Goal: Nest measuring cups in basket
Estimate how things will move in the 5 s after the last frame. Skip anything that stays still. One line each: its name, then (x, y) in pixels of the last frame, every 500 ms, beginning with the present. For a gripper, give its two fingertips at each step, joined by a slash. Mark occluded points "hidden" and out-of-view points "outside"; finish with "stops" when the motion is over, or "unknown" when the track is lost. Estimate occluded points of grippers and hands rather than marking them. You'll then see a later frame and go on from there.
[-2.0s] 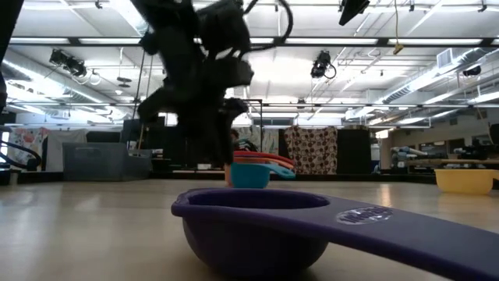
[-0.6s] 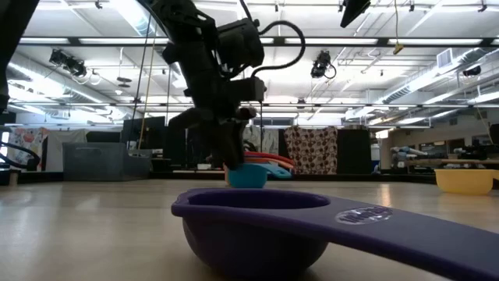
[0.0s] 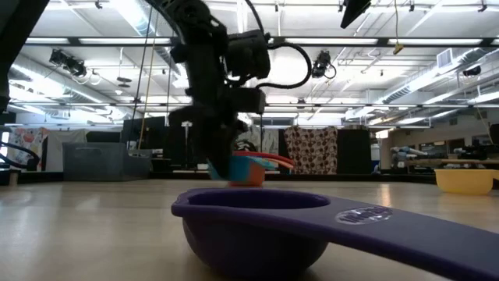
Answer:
teal measuring cup: (236, 167) (249, 103) (250, 128) (252, 142) (254, 148) (254, 151) (254, 154) (253, 157) stops
robot's left gripper: (226, 177)/(225, 177) (249, 111)/(249, 111) (252, 140)/(253, 140) (255, 154)/(256, 154) (256, 153)/(258, 153) (254, 148)/(256, 147) (247, 115)/(249, 113) (231, 43)/(233, 40) (210, 21)/(211, 17) stops
robot's right gripper: (343, 25)/(341, 28) (343, 25)/(341, 28) (343, 25)/(341, 28) (343, 26)/(342, 29) (343, 26)/(342, 30) (344, 26)/(342, 30) (354, 27)/(352, 31) (356, 14)/(353, 23) (416, 65)/(407, 74) (441, 129)/(429, 133) (448, 161)/(433, 163)

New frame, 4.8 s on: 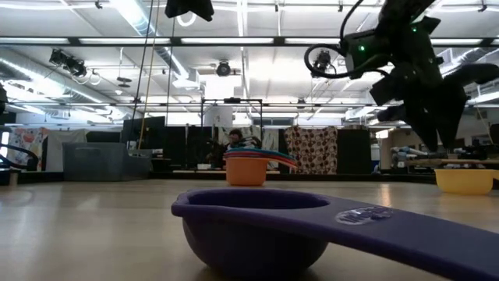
yellow measuring cup: (470, 181) (470, 181) (459, 180) (424, 159) (335, 105) (285, 110) (256, 131) (256, 147) (255, 155) stops
robot's left gripper: (210, 21)/(212, 18) (211, 21)/(213, 18) (212, 21)/(214, 17) (212, 22)/(214, 19) (211, 23)/(213, 20) (200, 17)/(202, 13) outside outside outside (159, 4)/(160, 0) outside
robot's right gripper: (449, 150)/(434, 153) (447, 172)/(432, 173) (443, 188)/(432, 188) (406, 174)/(405, 174) (316, 106)/(316, 106) (262, 104)/(262, 104) (244, 140)/(244, 140) (246, 148)/(245, 147) (245, 142)/(242, 139) (259, 71)/(257, 71) outside

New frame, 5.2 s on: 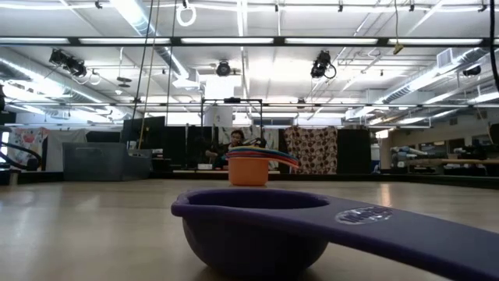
robot's left gripper: outside outside outside outside outside outside outside outside outside outside (83, 98)/(83, 97)

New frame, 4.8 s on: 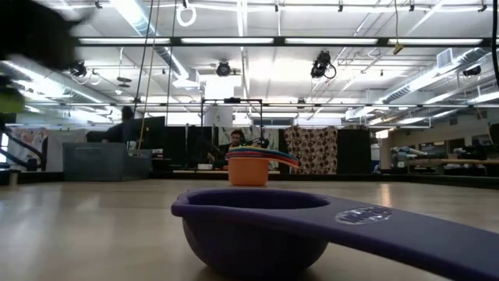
teal measuring cup: (255, 159) (255, 159) (255, 159) (255, 159) (255, 159) (253, 159) (250, 159) (245, 159) stops
orange measuring cup: (253, 171) (253, 171) (253, 171) (253, 171) (253, 171) (251, 171) (248, 171) (243, 171) stops
red measuring cup: (256, 164) (256, 164) (256, 164) (256, 164) (256, 164) (254, 163) (251, 164) (245, 164) stops
yellow measuring cup: (255, 155) (255, 155) (255, 155) (255, 155) (255, 155) (253, 155) (250, 155) (245, 155) stops
green measuring cup: (3, 100) (152, 62) (214, 70) (233, 102) (253, 133) (253, 143) (250, 142) (244, 144) (242, 150) stops
robot's left gripper: outside (176, 67)/(177, 66) (215, 89)/(215, 88) (244, 120)/(245, 120) (247, 146)/(247, 145) (244, 156)/(244, 156) (239, 158)/(242, 155) (234, 156)/(236, 153) (242, 142)/(244, 140) (235, 104)/(237, 100) (211, 37)/(214, 30)
robot's right gripper: outside outside/(320, 2) (318, 6)/(318, 8) (315, 17)/(316, 19) (319, 24)/(320, 25) (320, 25)/(321, 26) (320, 25)/(321, 26) (320, 25)/(321, 26) (320, 25)/(321, 26) (320, 22)/(321, 24) (323, 18)/(322, 23)

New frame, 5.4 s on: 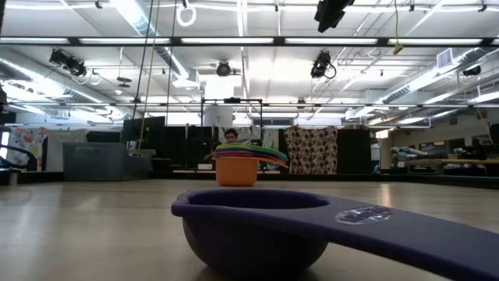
purple measuring cup: (320, 232) (320, 232) (320, 232) (320, 232) (320, 232) (320, 232) (320, 232) (320, 232) (328, 231) (337, 198) (343, 143)
robot's right gripper: (323, 24)/(319, 31) (303, 7)/(299, 22) (287, 28)/(281, 43) (248, 3)/(245, 23) (247, 81)/(243, 102) (282, 135)/(269, 159) (254, 145)/(245, 166) (253, 145)/(245, 167) (255, 172)/(248, 189) (246, 245)/(242, 251) (268, 211)/(267, 213)

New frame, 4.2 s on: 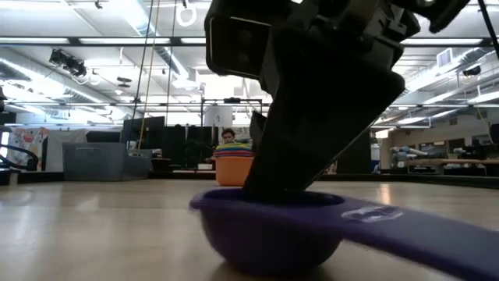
purple measuring cup: (334, 230) (340, 176) (345, 122) (325, 95) (290, 75) (282, 70) (271, 69) (270, 68) stops
robot's left gripper: outside outside outside outside outside (198, 9)/(201, 2) (226, 39)/(231, 34) (242, 51)/(247, 46) (252, 63)/(256, 56) (250, 51)/(254, 44) (251, 52)/(255, 45)
robot's right gripper: (253, 219)/(246, 232) (245, 249)/(244, 251) (291, 170)/(289, 172) (290, 93)/(289, 95) (267, 73)/(267, 74) (268, 69)/(268, 69) (257, 60)/(258, 60) stops

